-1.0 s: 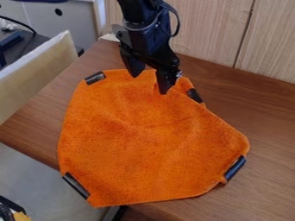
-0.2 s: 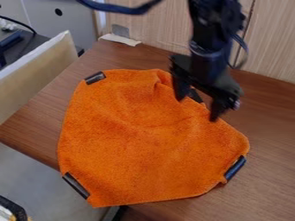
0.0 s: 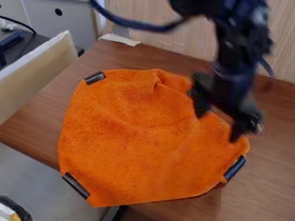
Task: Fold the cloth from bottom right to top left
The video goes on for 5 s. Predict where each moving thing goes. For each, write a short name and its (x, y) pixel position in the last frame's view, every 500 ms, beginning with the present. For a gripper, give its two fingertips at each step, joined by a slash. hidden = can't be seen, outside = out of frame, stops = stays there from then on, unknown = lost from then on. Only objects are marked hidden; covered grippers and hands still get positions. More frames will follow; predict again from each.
orange cloth with taped corners: (144, 139) (144, 139) (144, 139) (139, 133) (133, 128) (128, 123) (122, 121) (118, 120) stops
black robot gripper: (199, 118)/(232, 142) (215, 156)/(246, 185) (226, 175)/(236, 185) (214, 147)/(224, 155) (201, 119)/(211, 124) (183, 96)/(192, 99) (140, 93)/(148, 96) (104, 91)/(114, 95) (94, 89)/(120, 97) (90, 74)/(116, 83) (90, 51)/(119, 62)

